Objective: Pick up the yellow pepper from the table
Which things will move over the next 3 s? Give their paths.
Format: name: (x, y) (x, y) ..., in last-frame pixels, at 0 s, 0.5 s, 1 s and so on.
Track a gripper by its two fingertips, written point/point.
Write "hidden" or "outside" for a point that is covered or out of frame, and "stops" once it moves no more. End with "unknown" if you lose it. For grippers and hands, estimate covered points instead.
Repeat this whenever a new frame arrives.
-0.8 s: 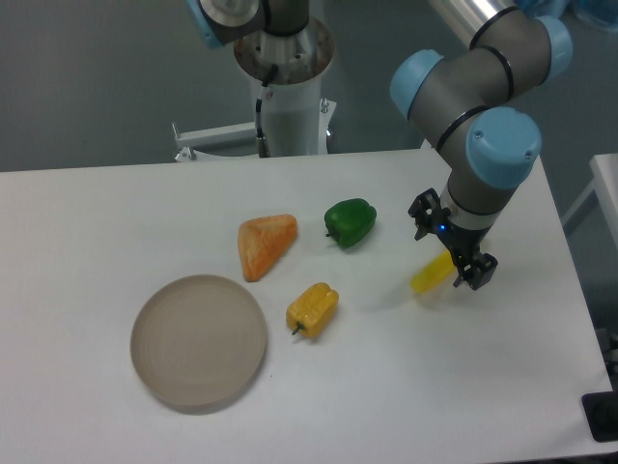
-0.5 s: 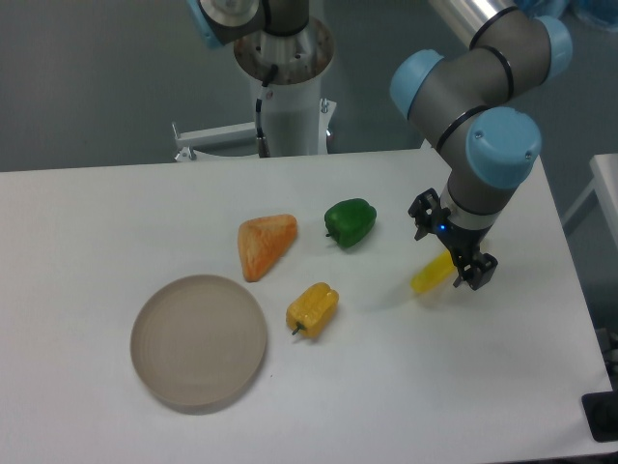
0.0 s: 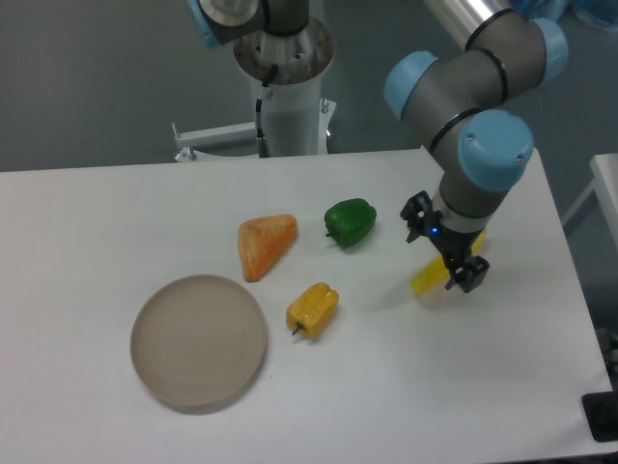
yellow pepper: (313, 310) (313, 310) (313, 310) (313, 310) (313, 310) (315, 310) (364, 292)
gripper: (453, 282)/(417, 240) (398, 302)/(358, 263) (359, 313)/(317, 281) (346, 314)/(305, 284) (334, 318)/(295, 289) (318, 312)/(316, 311) (361, 299)/(359, 298)

